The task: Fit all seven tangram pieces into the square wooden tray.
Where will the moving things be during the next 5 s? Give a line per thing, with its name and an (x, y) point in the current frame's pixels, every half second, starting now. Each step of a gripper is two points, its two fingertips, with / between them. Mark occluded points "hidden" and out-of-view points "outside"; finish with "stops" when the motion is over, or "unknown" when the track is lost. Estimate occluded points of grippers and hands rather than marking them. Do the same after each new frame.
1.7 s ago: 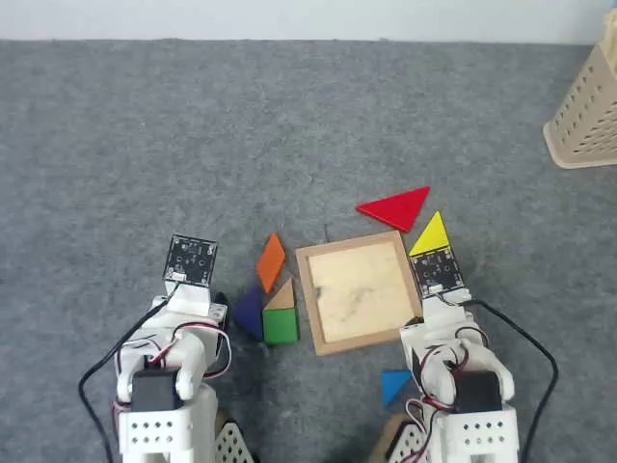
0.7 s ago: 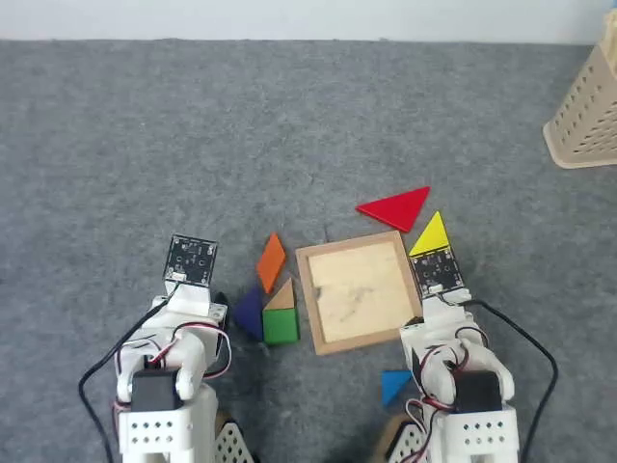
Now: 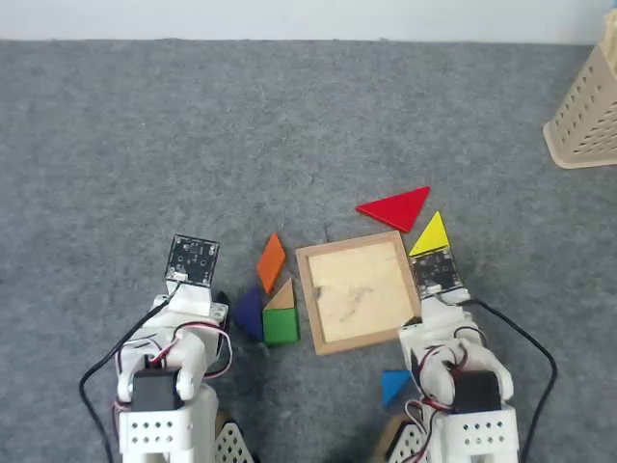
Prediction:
large yellow triangle: (435, 251) (435, 251) (435, 251) (435, 251) (435, 251) (435, 251) (435, 246) (437, 243) (436, 240) (435, 236) hidden
right gripper: (432, 309)/(442, 307) (439, 292)/(452, 289) (447, 276)/(462, 272) (450, 262)/(469, 257) (435, 258)/(462, 252) (420, 254)/(455, 248) (421, 245)/(452, 241) (422, 241)/(448, 238) (421, 238)/(447, 235) (420, 234)/(445, 231) (347, 267)/(358, 247)

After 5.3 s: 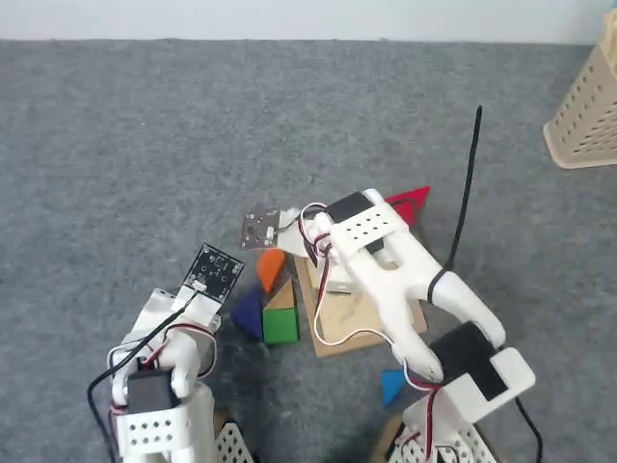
large yellow triangle: hidden hidden (347, 273) (347, 273) (353, 272) (362, 269) (364, 269) (364, 269) (360, 263) (356, 257) (354, 252)
square wooden tray: (360, 293) (360, 293) (360, 293) (360, 293) (367, 291) (375, 290) (376, 289) (376, 289) (370, 284) (364, 279) (361, 276)
right gripper: (343, 278)/(345, 254) (348, 281)/(343, 256) (364, 265)/(380, 245) (386, 263)/(411, 252) (398, 265)/(420, 258) (404, 261)/(424, 256) (420, 256)/(438, 252) (423, 256)/(437, 254) (415, 250)/(428, 249) (406, 244)/(420, 245) (400, 233)/(416, 234)

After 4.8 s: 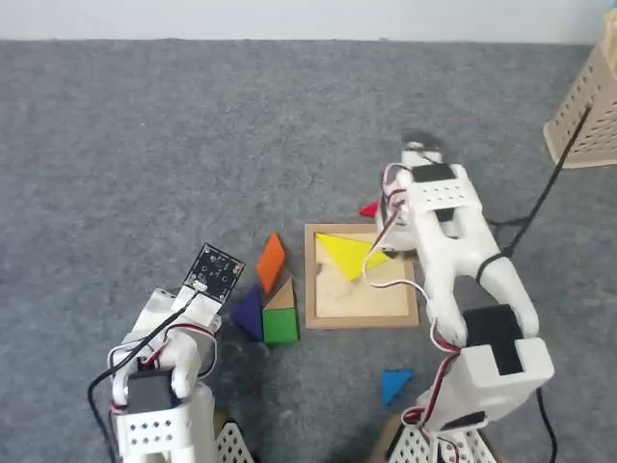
large red triangle: (400, 205) (400, 205) (400, 205) (400, 205) (401, 205) (402, 205) (436, 218) (466, 237) (460, 244) (462, 244) (467, 243)
right gripper: (401, 241)/(415, 242) (399, 222)/(418, 221) (397, 203)/(421, 201) (394, 192)/(423, 190) (391, 194)/(421, 194) (388, 197)/(419, 198) (417, 212)/(451, 217) (449, 238)/(482, 238) (452, 242)/(484, 237) (456, 222)/(489, 227) (458, 226)/(491, 232)

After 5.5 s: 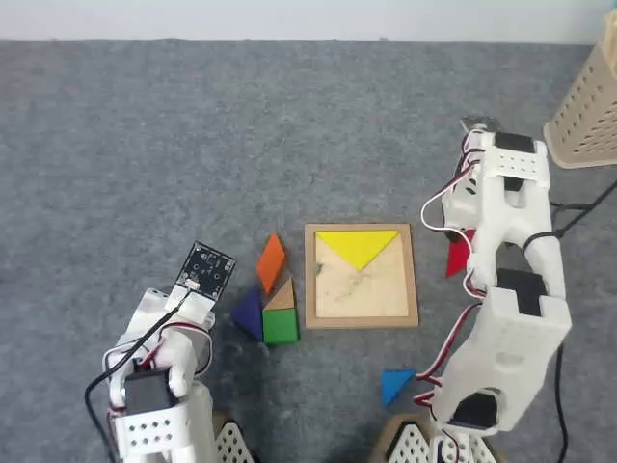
large red triangle: (471, 242) (470, 244) (465, 242) (394, 248) (365, 256) (350, 266) (337, 273) (336, 273) (332, 276) stops
right gripper: (461, 231)/(493, 237) (450, 248)/(485, 246) (447, 244)/(478, 242) (379, 248)/(407, 240) (350, 252)/(377, 244) (334, 257)/(361, 248) (323, 260)/(351, 251) (329, 261)/(357, 250) (331, 277)/(351, 266) (327, 273)/(345, 262) (337, 264)/(355, 255)

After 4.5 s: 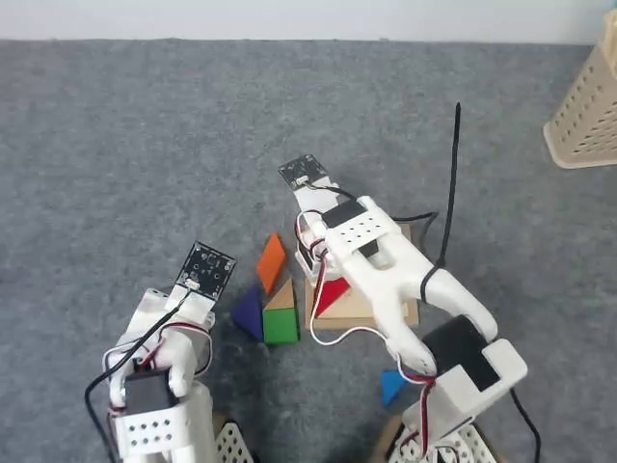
left gripper: (197, 303)/(188, 299) (197, 303)/(188, 299) (197, 303)/(188, 299) (193, 299)/(175, 286) (188, 279)/(162, 262) (229, 253)/(201, 240) (272, 262)/(243, 248) (285, 277)/(256, 260) (282, 264)/(254, 250) (286, 272)/(256, 256) (277, 260)/(249, 246)
right gripper: (327, 273)/(345, 262) (337, 264)/(355, 255) (325, 255)/(342, 245) (405, 275)/(421, 267) (448, 301)/(463, 294) (447, 316)/(463, 312) stops

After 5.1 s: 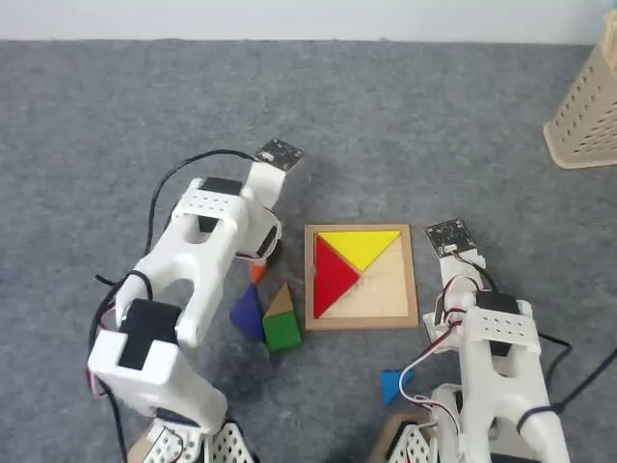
orange parallelogram: (260, 255) (259, 255) (254, 251) (244, 248) hidden (367, 300) (373, 300) (376, 303) (374, 301) (372, 297) (371, 294)
left gripper: (275, 257)/(247, 243) (278, 257)/(247, 242) (274, 253)/(242, 240) (257, 250)/(236, 238) (313, 263)/(294, 250) (366, 293)/(350, 279) (374, 292)/(356, 275) (366, 289)/(356, 278) (366, 291)/(358, 282) stops

